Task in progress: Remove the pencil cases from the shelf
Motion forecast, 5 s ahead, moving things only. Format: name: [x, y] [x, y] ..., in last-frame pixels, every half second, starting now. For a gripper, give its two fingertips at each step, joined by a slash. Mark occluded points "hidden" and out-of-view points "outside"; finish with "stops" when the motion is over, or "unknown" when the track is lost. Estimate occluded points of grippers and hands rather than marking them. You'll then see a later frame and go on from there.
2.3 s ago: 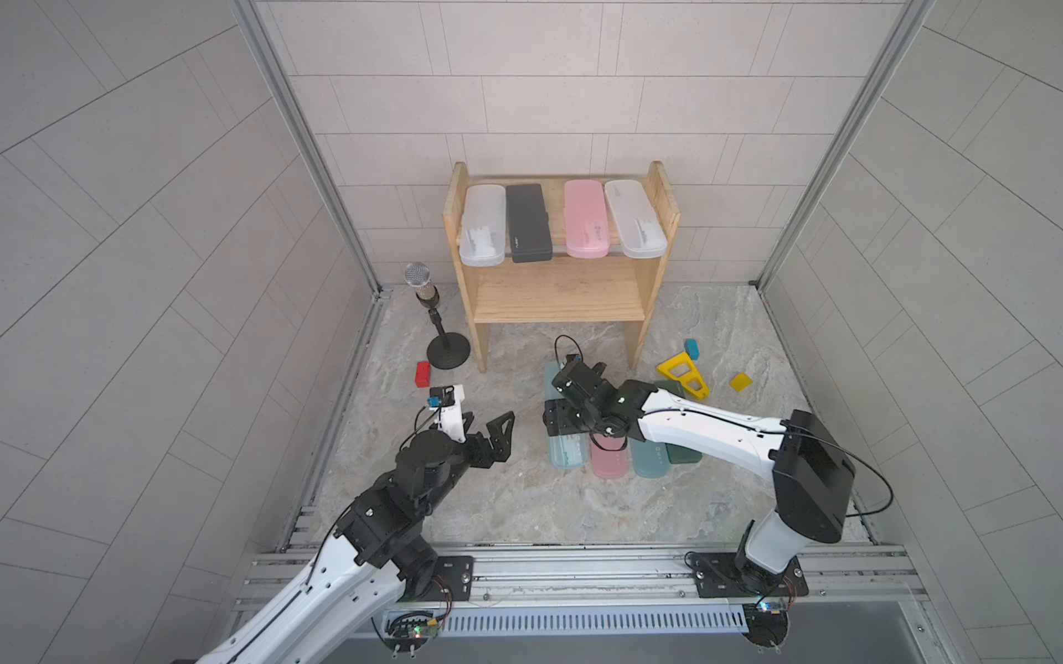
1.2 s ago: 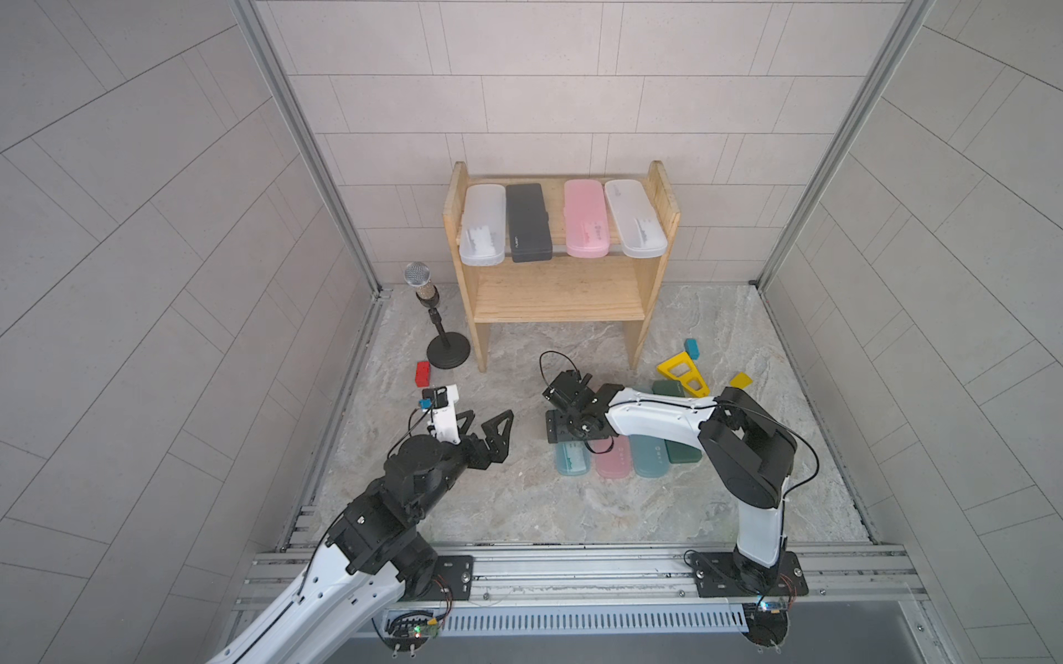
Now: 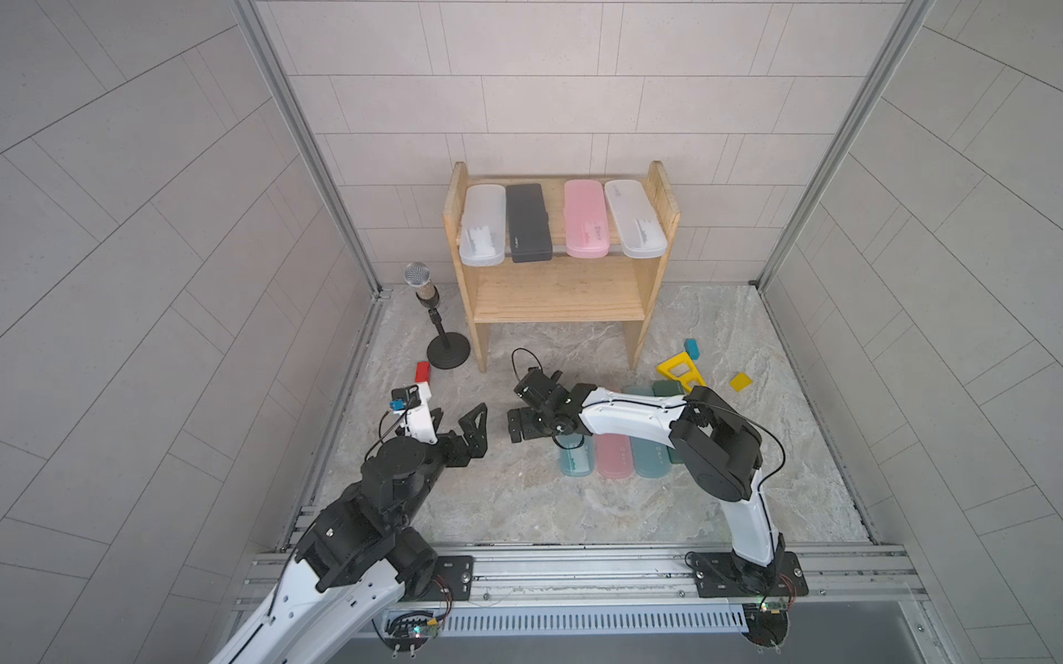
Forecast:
translucent white pencil case: [483, 224] [483, 224] [483, 224] [483, 224] [483, 224] [482, 216] [472, 205] [458, 192] [452, 262] [446, 303] [443, 330]
left gripper: [440, 408]/[485, 403] [450, 398]/[493, 393] [452, 303]/[485, 294] [475, 253]/[489, 250] [486, 233]/[493, 234] [483, 239]/[488, 241] [472, 243]/[477, 245] [458, 245]/[463, 249] [450, 322]/[455, 325] [445, 359]/[450, 362] [443, 383]/[448, 386]
right gripper: [508, 420]/[512, 435] [523, 418]/[528, 433] [584, 397]/[592, 410] [610, 392]/[620, 406] [627, 387]/[637, 402] [630, 389]/[640, 403] [648, 382]/[660, 402] [671, 371]/[686, 400] [679, 355]/[698, 390] [587, 354]/[613, 389] [482, 335]/[509, 372]

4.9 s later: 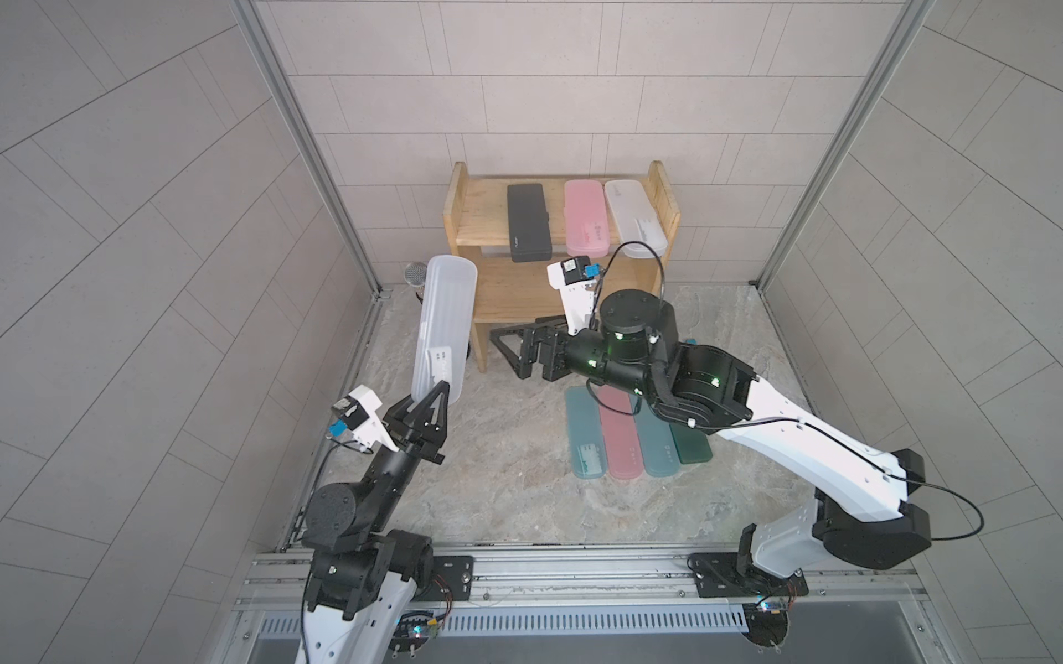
translucent white pencil case: [443, 329] [442, 339] [438, 347] [463, 359] [537, 408] [538, 430] [541, 432] [548, 432] stops
left gripper: [443, 382]/[448, 385] [440, 390]/[447, 393] [438, 398]/[445, 402] [419, 392]/[458, 407] [416, 392]/[458, 396] [422, 394]/[464, 395] [425, 395]/[466, 395] [426, 395]/[467, 394] [427, 395]/[467, 393] [420, 391]/[461, 389] [417, 394]/[459, 388]
right gripper: [490, 334]/[518, 372] [427, 347]/[448, 377] [414, 347]/[430, 370] [442, 360]/[452, 372] [517, 407]/[524, 416] [517, 423]/[522, 432] [521, 420]/[525, 429] [528, 418]/[531, 429] [525, 410]/[530, 427] [494, 410]/[501, 421] [487, 426]/[494, 435]

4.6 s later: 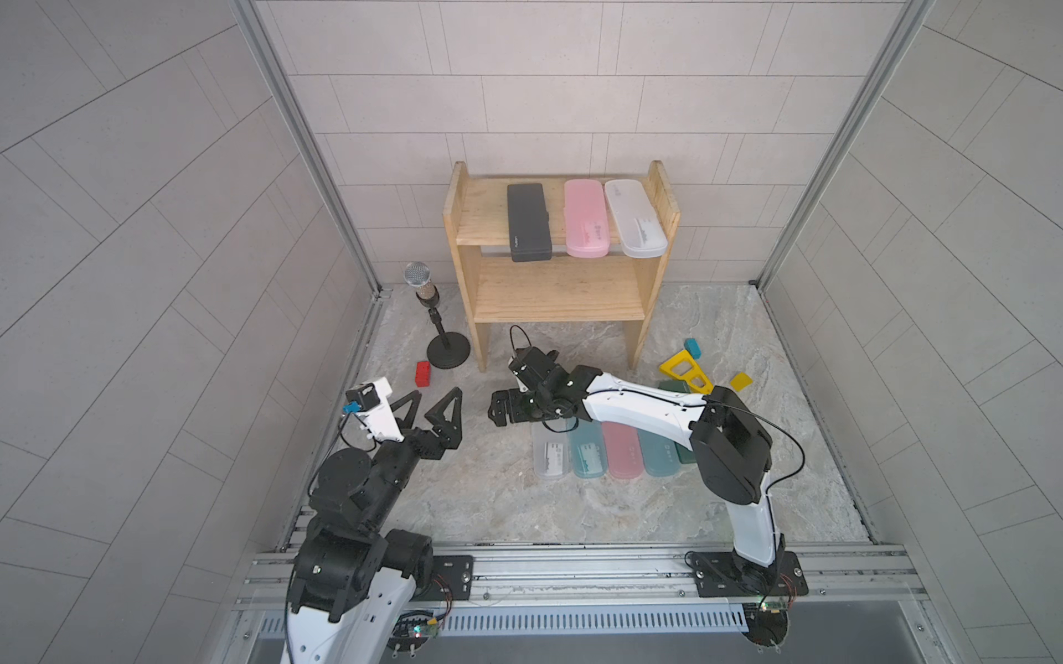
left gripper: [419, 390]/[460, 388] [417, 395]/[458, 388] [419, 395]/[460, 388] [435, 369]/[470, 355] [515, 289]/[527, 287] [520, 251]/[528, 251] [513, 239]/[520, 241] [509, 232]/[515, 236] [511, 233]/[517, 237] [515, 239]/[522, 242] [500, 262]/[505, 266]
right gripper: [488, 410]/[495, 420] [487, 430]/[493, 438] [502, 427]/[508, 435] [538, 390]/[548, 403] [643, 385]/[653, 400] [658, 390]/[668, 405] [662, 390]/[672, 404] [665, 390]/[675, 403] [667, 390]/[677, 403] [671, 389]/[681, 403] [679, 372]/[696, 397]

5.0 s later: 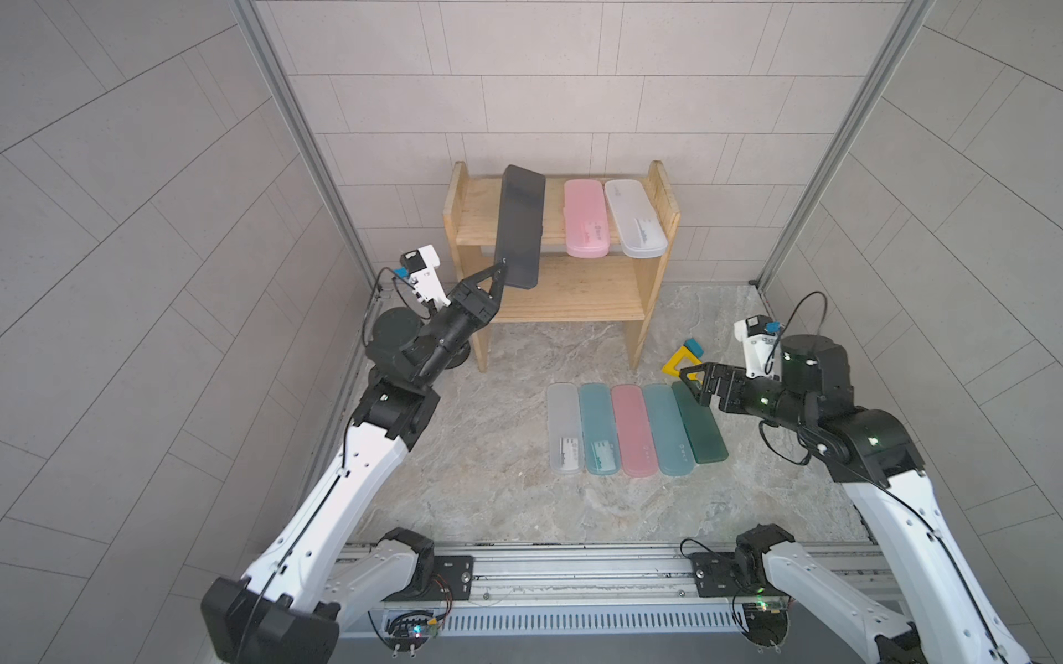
black pencil case: [520, 226] [488, 299] [472, 327] [472, 335] [483, 347] [502, 361] [522, 375] [527, 420] [523, 428] stops
left gripper: [500, 262]/[505, 266] [465, 349]/[472, 352] [448, 373]/[458, 380] [447, 381]/[458, 387] [439, 385]/[457, 392] [425, 387]/[455, 395] [412, 388]/[453, 398] [409, 392]/[453, 390] [412, 395]/[457, 393] [410, 395]/[454, 393] [402, 398]/[447, 395]
right gripper: [679, 372]/[696, 397] [674, 355]/[706, 397] [510, 357]/[543, 395] [467, 351]/[494, 384] [462, 355]/[483, 382] [481, 366]/[495, 385] [500, 377]/[508, 388] [507, 413]/[512, 423] [502, 417]/[507, 427] [496, 411]/[501, 427] [467, 406]/[472, 426]

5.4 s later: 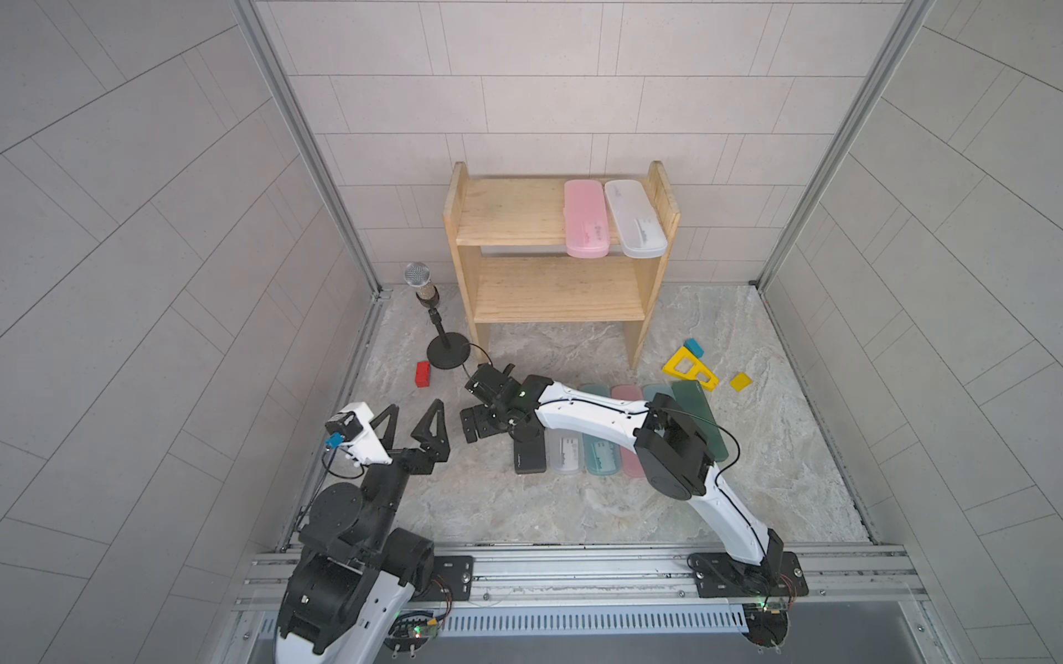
light pink pencil case with label: [586, 219] [586, 219] [586, 219] [586, 219] [586, 219] [586, 219] [587, 218] [590, 210] [586, 210] [574, 208] [547, 222]
left gripper: [397, 405]/[442, 400] [400, 401]/[444, 397] [425, 373]/[461, 367] [509, 304]/[526, 301] [554, 258]/[564, 258] [575, 234]/[583, 236] [583, 230]/[590, 233] [584, 234]/[590, 237] [581, 241]/[586, 244] [567, 248]/[572, 251] [538, 274]/[544, 278]
right gripper: [462, 417]/[467, 438] [472, 415]/[479, 437] [504, 403]/[512, 421] [613, 407]/[622, 425] [660, 416]/[670, 433] [666, 419]/[676, 436] [668, 417]/[678, 434] stops

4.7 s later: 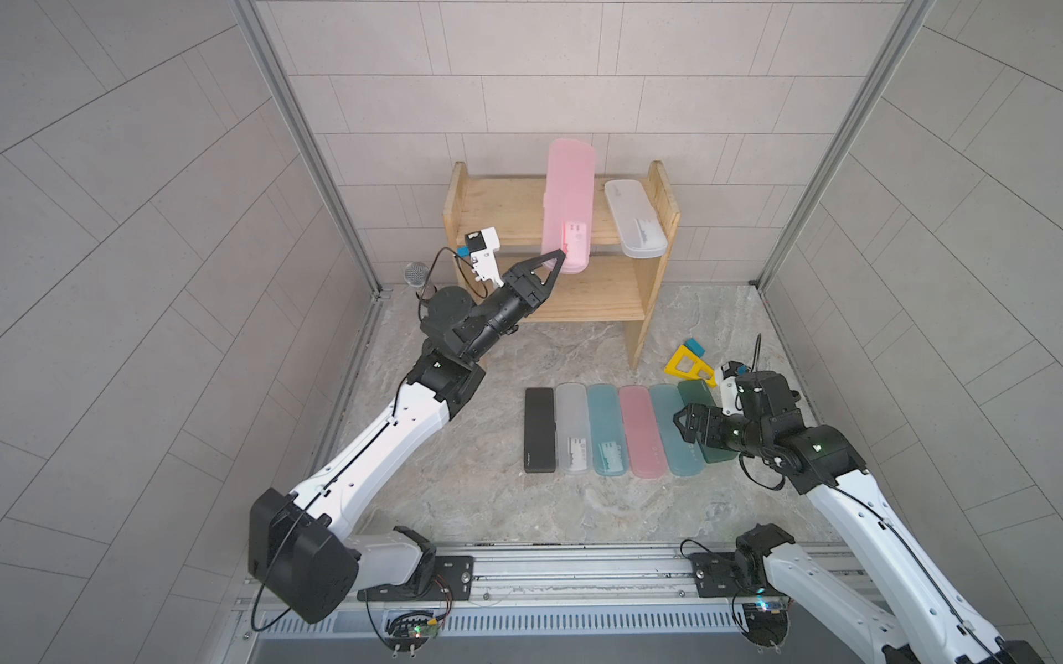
light pink pencil case with label: [568, 206] [533, 232] [503, 297] [482, 339] [482, 348] [478, 352] [474, 355] [497, 373] [521, 406] [501, 424] [503, 427]
left gripper: [560, 251]/[565, 254] [523, 289]/[530, 294] [497, 354]/[502, 359] [478, 395]/[483, 398] [477, 401]/[483, 405] [475, 405]/[480, 408] [473, 407]/[478, 411] [450, 406]/[470, 409] [411, 406]/[453, 405] [397, 412]/[442, 405] [399, 412]/[443, 407]
right gripper: [673, 417]/[683, 435] [673, 410]/[684, 430] [649, 400]/[668, 427] [536, 350]/[563, 383] [471, 352]/[494, 382] [456, 354]/[473, 378] [453, 357]/[465, 374] [475, 373]/[483, 385] [499, 402]/[504, 411] [479, 415]/[484, 424] [482, 414]/[486, 425]

